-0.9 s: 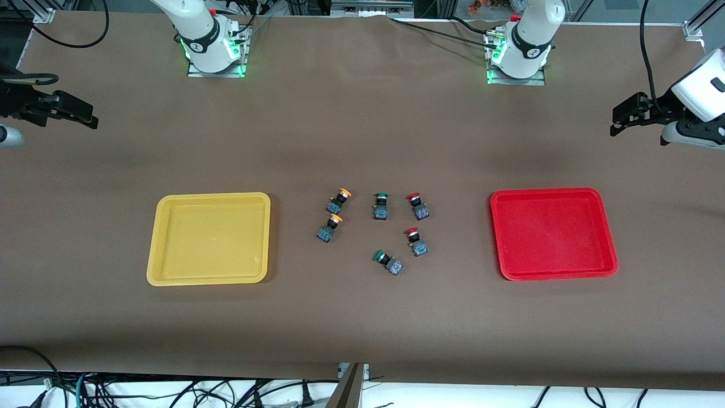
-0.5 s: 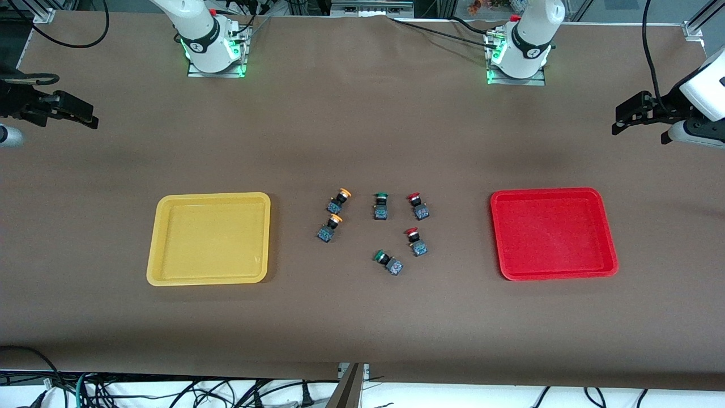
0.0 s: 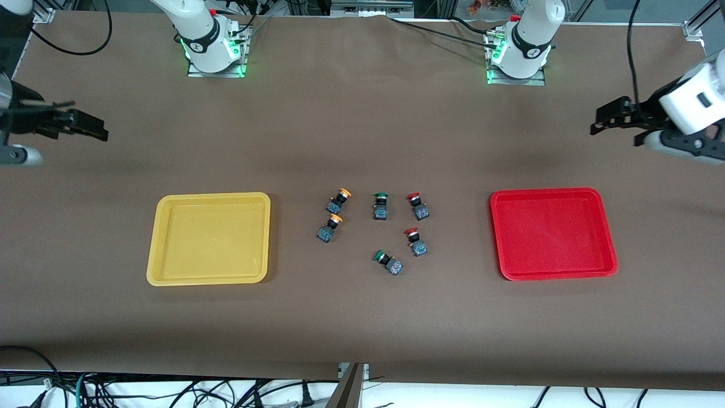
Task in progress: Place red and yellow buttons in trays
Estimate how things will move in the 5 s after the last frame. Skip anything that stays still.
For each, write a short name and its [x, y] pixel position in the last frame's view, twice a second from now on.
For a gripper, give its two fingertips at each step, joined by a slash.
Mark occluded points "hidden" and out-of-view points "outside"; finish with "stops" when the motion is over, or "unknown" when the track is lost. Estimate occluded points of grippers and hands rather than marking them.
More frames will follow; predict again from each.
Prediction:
yellow push button: [330, 228] [330, 228] [330, 228] [330, 228] [330, 228] [311, 232] [239, 233] [213, 231] [197, 230] stops
red push button: [419, 206] [419, 206] [419, 206] [419, 206] [416, 206] [443, 211] [519, 222] [516, 222] stops
robot's left gripper: [591, 131]/[632, 141] [489, 153]/[525, 160] [437, 195]/[470, 193] [404, 208]/[432, 202] [407, 203]/[425, 199] [425, 207]/[434, 204] [522, 216]/[532, 215] [513, 218]/[528, 217] [485, 227]/[514, 222] [411, 236]/[437, 224] [410, 252]/[434, 239]
robot's right gripper: [64, 139]/[108, 141] [137, 203]/[174, 207] [245, 241]/[272, 255] [301, 232]/[325, 251] [314, 228]/[337, 245] [314, 239]/[325, 245] [225, 244]/[238, 247] [191, 239]/[204, 241] [238, 228]/[266, 239] [308, 212]/[333, 226] [325, 204]/[346, 215]

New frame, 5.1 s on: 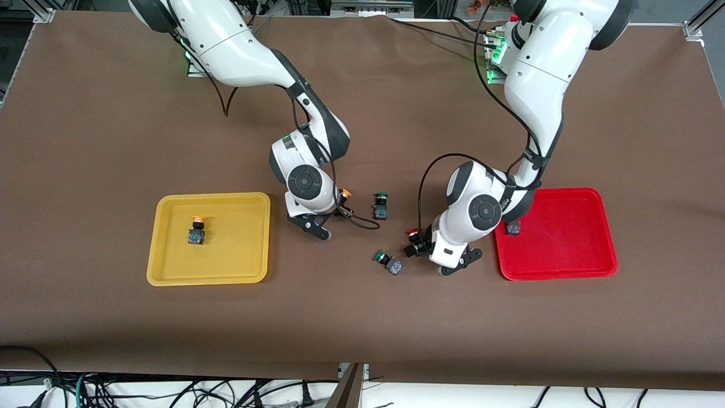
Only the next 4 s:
yellow push button: [339, 202] [304, 211] [237, 225] [223, 231] stops
red push button: [416, 241] [419, 243] [468, 251] [531, 251] stops
robot's left gripper: [409, 252]/[433, 239] [412, 248]/[423, 243] [456, 261]/[467, 254] [534, 258]/[546, 255] [528, 251]/[547, 250] [564, 251]/[595, 250] [607, 184]/[653, 188] [592, 166]/[636, 171] [596, 144]/[641, 149]
robot's right gripper: [328, 204]/[345, 214] [308, 215]/[319, 220] [217, 236]/[229, 239] [205, 237]/[229, 241] [137, 208]/[174, 211] [82, 150]/[126, 152] [49, 120]/[93, 124] [54, 125]/[97, 129] [54, 125]/[98, 129]

